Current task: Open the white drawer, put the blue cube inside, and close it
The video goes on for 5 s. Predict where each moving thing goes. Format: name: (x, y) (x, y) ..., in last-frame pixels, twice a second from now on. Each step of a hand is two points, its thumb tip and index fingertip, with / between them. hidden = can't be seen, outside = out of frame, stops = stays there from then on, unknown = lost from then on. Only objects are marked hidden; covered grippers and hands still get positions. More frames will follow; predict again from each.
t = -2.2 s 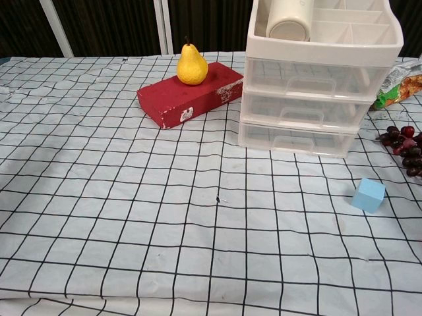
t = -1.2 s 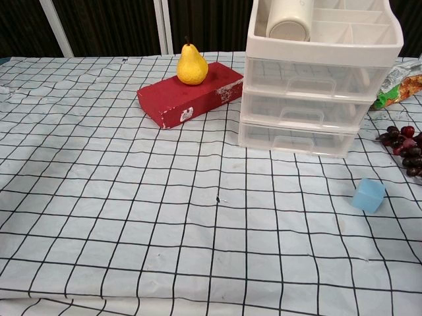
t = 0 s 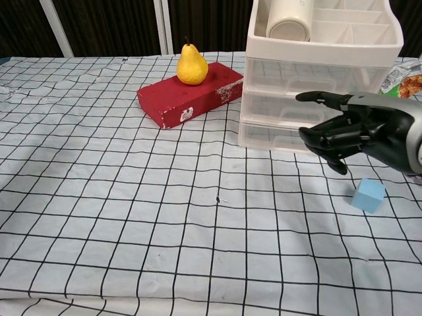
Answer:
translucent plastic drawer: (313, 66) (313, 66) (313, 66) (310, 67) (306, 71) (304, 77) (304, 77) (304, 77) (302, 81) (297, 90) (294, 95)
white three-drawer organizer: (313, 72) (313, 72) (313, 72) (310, 73) (306, 75) (306, 76) (306, 76) (306, 76) (306, 76) (304, 78) (303, 79)
cream cylindrical cup: (291, 15) (291, 15) (291, 15) (287, 15) (281, 15) (281, 16) (281, 16) (281, 16) (281, 16) (279, 17) (278, 17)
black five-fingered robot hand: (300, 130)/(297, 97) (287, 112)/(291, 88) (288, 105)/(291, 89) (284, 99)/(283, 89) (279, 107)/(276, 96) (273, 127)/(277, 108) (273, 130)/(272, 99) (306, 103)/(299, 71) (320, 102)/(306, 82) (314, 112)/(301, 85) outside

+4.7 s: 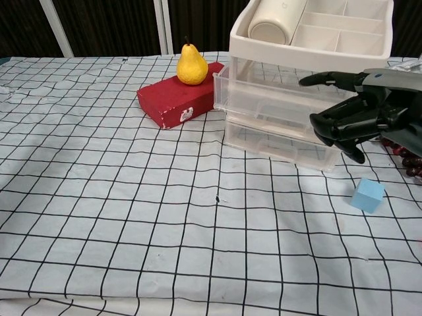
light blue cube: (368, 196) (368, 196) (368, 196) (368, 196) (368, 196) (368, 196) (367, 194) (363, 191) (421, 113) (388, 61) (347, 61)
black five-fingered robot hand: (311, 117)/(300, 82) outside outside (421, 214)/(403, 163) (392, 216)/(385, 170) (374, 205)/(374, 170) (369, 203)/(371, 180) (365, 197)/(368, 176) (421, 122)/(421, 100) (392, 72)/(410, 45) (349, 71)/(360, 43)

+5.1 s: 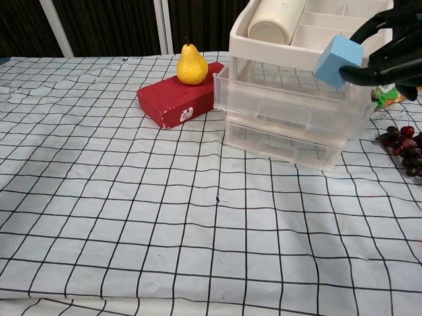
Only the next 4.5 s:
light blue cube: (338, 61) (339, 68) (338, 110) (338, 110) (338, 110) (338, 110) (338, 110) (341, 90) hidden (342, 86)
translucent plastic drawer: (294, 95) (294, 95) (294, 95) (294, 95) (294, 95) (294, 95) (294, 95) (303, 74) (305, 70) (305, 70)
black five-fingered robot hand: (341, 71)/(349, 42) (340, 78)/(348, 51) (340, 80)/(341, 50) (354, 77)/(357, 71) (326, 143)/(329, 140) (263, 162)/(266, 159) (222, 139)/(226, 137) (257, 113)/(260, 112) (276, 109)/(280, 107) (344, 124)/(347, 120)

